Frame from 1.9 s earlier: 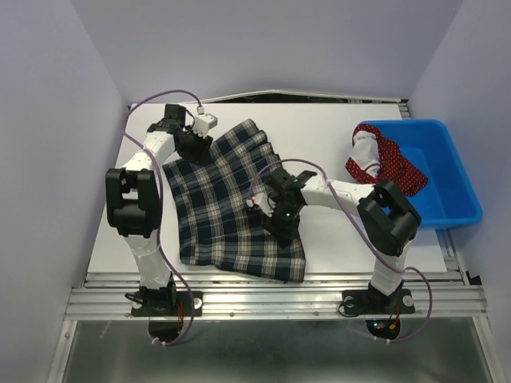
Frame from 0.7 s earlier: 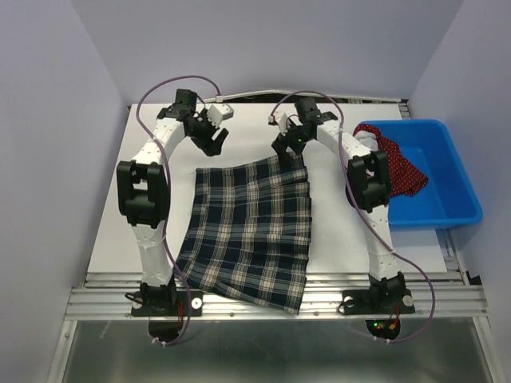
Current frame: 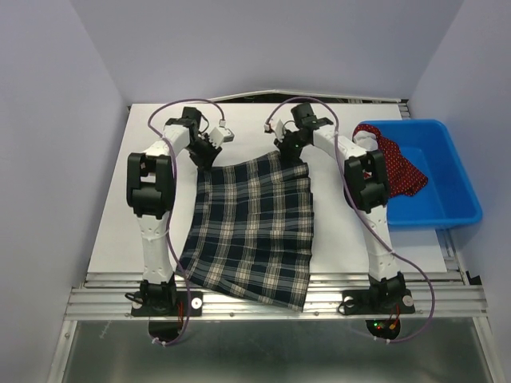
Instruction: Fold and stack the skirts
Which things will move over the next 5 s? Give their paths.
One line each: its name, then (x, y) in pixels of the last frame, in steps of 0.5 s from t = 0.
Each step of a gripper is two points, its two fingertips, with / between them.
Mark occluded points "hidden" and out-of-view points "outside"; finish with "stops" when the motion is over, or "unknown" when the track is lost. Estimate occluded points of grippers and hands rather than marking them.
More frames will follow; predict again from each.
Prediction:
navy plaid skirt: (252, 231) (269, 190) (271, 195) (272, 201) (271, 199) (259, 171) (259, 175) (259, 195) (259, 195) (243, 188) (228, 182)
robot's left gripper: (209, 168)/(211, 170) (211, 139)/(211, 139) (204, 127)/(204, 127) (212, 175)/(212, 175) (224, 211)/(224, 211) (211, 196)/(211, 196) (205, 187)/(205, 187) (204, 214)/(212, 227) (210, 189)/(217, 200) (210, 213)/(212, 217) (220, 176)/(230, 187)
robot's right gripper: (285, 158)/(285, 158) (284, 114)/(284, 114) (290, 93)/(290, 93) (307, 154)/(307, 154) (308, 218)/(308, 218) (292, 173)/(292, 173) (293, 157)/(293, 157) (303, 224)/(309, 202) (291, 211)/(306, 196) (285, 201)/(299, 190) (272, 150)/(291, 142)

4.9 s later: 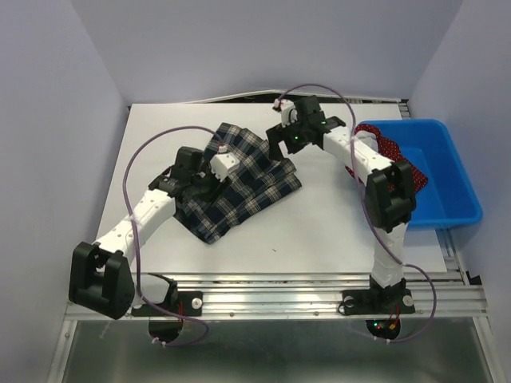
robot's left gripper: (213, 186)/(223, 197) (248, 182)/(259, 192) (260, 182)/(266, 187) (267, 187)/(267, 187) (269, 190)/(269, 190) (267, 194)/(272, 199) (225, 188)/(233, 197) (218, 232)/(219, 234) (243, 213)/(249, 223) (183, 165)/(199, 175) (165, 181)/(182, 198)
robot's right gripper: (270, 157)/(288, 146) (285, 190)/(292, 194) (286, 190)/(290, 192) (284, 189)/(288, 190) (284, 188)/(288, 190) (287, 188)/(296, 190) (282, 185)/(296, 184) (252, 183)/(265, 182) (256, 166)/(268, 161) (228, 166)/(238, 163) (208, 215)/(216, 215)

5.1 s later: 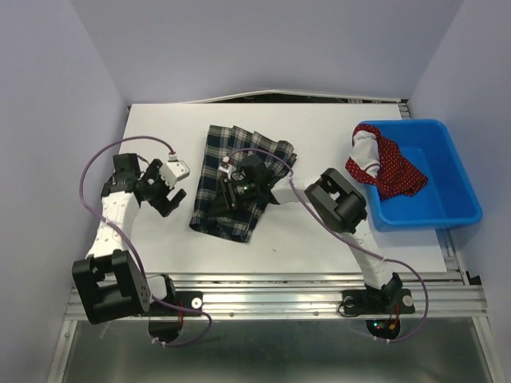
navy plaid skirt: (238, 181) (244, 178) (244, 178) (245, 178) (243, 179) (242, 187) (241, 196) (240, 202) stops
robot's left gripper: (163, 185)/(178, 205) (183, 201)/(184, 224) (214, 205)/(209, 225) (227, 206)/(224, 225) (224, 217)/(224, 220) (220, 226)/(219, 229) (220, 227)/(219, 231) (223, 215)/(222, 219) (220, 222)/(220, 225) (226, 209)/(226, 212) (230, 179)/(231, 182)
robot's right gripper: (210, 215)/(217, 215) (220, 213)/(225, 213) (224, 216)/(226, 216) (226, 216)/(226, 216) (227, 214)/(229, 215) (237, 159)/(247, 156) (226, 175)/(231, 174) (223, 207)/(228, 203) (229, 147)/(239, 138) (233, 179)/(237, 176) (235, 189)/(237, 187)

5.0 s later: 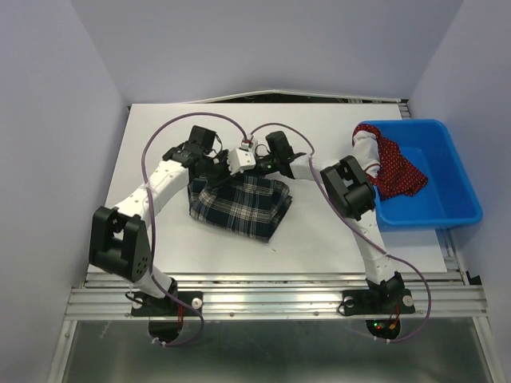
navy plaid skirt: (239, 203) (238, 202) (238, 201) (241, 190) (242, 177) (240, 177) (232, 170) (229, 168) (229, 170) (195, 157) (175, 141)
robot's left gripper: (230, 179)/(231, 182) (235, 171)/(236, 174) (231, 172)/(232, 175) (241, 166)/(242, 169) (225, 131)/(235, 140) (232, 169)/(241, 171) (216, 168)/(228, 169) (219, 145)/(243, 155) (218, 159)/(240, 167) (172, 151)/(195, 158) (168, 129)/(188, 138)
robot's right gripper: (235, 189)/(237, 187) (235, 190)/(236, 188) (234, 171)/(244, 163) (268, 148)/(281, 146) (262, 166)/(271, 164) (259, 177)/(269, 176) (255, 174)/(270, 171) (265, 141)/(283, 132) (276, 168)/(294, 161) (278, 175)/(296, 168) (278, 175)/(297, 168)

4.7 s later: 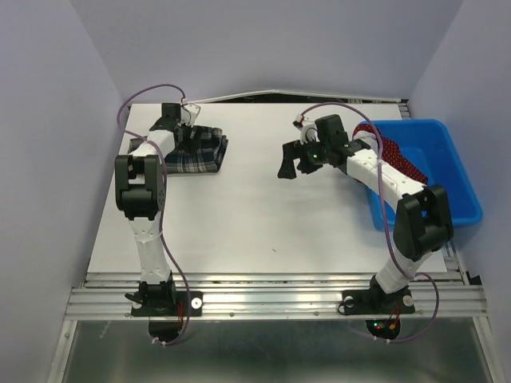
navy plaid skirt: (180, 151) (172, 133) stops
red polka-dot skirt: (383, 164) (383, 164) (383, 164) (383, 164) (383, 164) (383, 162) (388, 150) (388, 98) (342, 124) (294, 182) (302, 187)
robot's left gripper: (170, 140)/(191, 149) (167, 123)/(186, 134) (167, 110)/(185, 124) (161, 93)/(188, 111) (178, 144)/(201, 158) (181, 144)/(203, 157) (186, 147)/(207, 159) (191, 146)/(212, 156) (188, 137)/(209, 146) (193, 173)/(208, 182) (224, 161)/(236, 172)
robot's right gripper: (278, 175)/(296, 168) (279, 174)/(297, 168) (293, 148)/(314, 141) (340, 148)/(364, 133) (351, 196)/(366, 172) (363, 167)/(363, 167) (406, 90)/(406, 90) (421, 10)/(421, 9) (320, 48)/(321, 48) (266, 207)/(266, 206) (300, 235)/(301, 235)

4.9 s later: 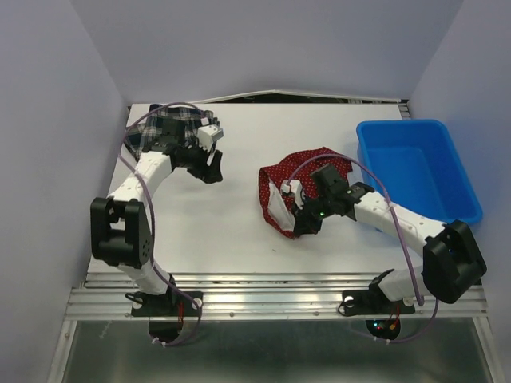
red polka-dot skirt: (301, 187) (304, 189) (304, 182) (290, 168) (258, 170) (259, 182) (258, 182) (258, 182) (258, 182) (257, 180) (263, 149)
robot's left gripper: (210, 169)/(222, 178) (252, 161)/(262, 177) (262, 168)/(267, 178) (238, 116)/(238, 116) (216, 183)/(216, 183) (223, 195)/(227, 202) (210, 185)/(218, 201) (203, 194)/(210, 212) (216, 200)/(213, 220) (225, 216)/(225, 216) (209, 120)/(209, 120)
robot's right gripper: (293, 233)/(293, 233) (315, 239)/(315, 239) (320, 238)/(320, 238) (328, 188)/(328, 188) (323, 187)/(323, 186) (312, 213)/(312, 194) (328, 237)/(326, 216) (314, 221)/(314, 206) (313, 215)/(313, 215) (313, 203)/(313, 203) (325, 125)/(325, 124)

